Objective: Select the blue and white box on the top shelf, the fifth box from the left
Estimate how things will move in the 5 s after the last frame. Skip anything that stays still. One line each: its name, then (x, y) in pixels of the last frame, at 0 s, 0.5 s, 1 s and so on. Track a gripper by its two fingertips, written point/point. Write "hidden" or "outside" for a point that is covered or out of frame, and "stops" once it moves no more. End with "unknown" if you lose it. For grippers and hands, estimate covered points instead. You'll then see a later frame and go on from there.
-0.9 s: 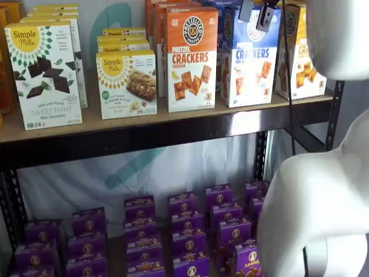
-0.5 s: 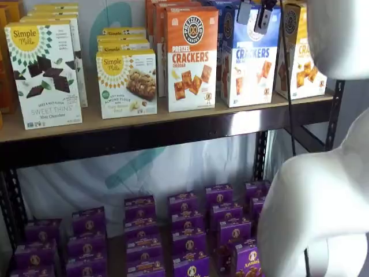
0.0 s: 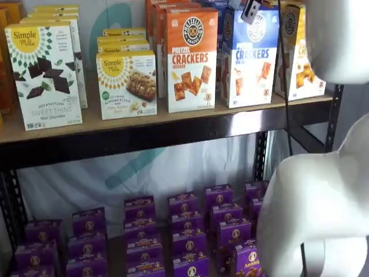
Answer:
robot gripper: (232, 8)/(246, 22) (240, 1)/(253, 13) (239, 1)/(251, 13) (238, 7)/(248, 18) (241, 10)/(250, 20) (243, 14)/(252, 24) (245, 19)/(254, 29) (248, 24)/(256, 33) (247, 28)/(256, 37) (246, 31)/(253, 38) (245, 32)/(252, 39)

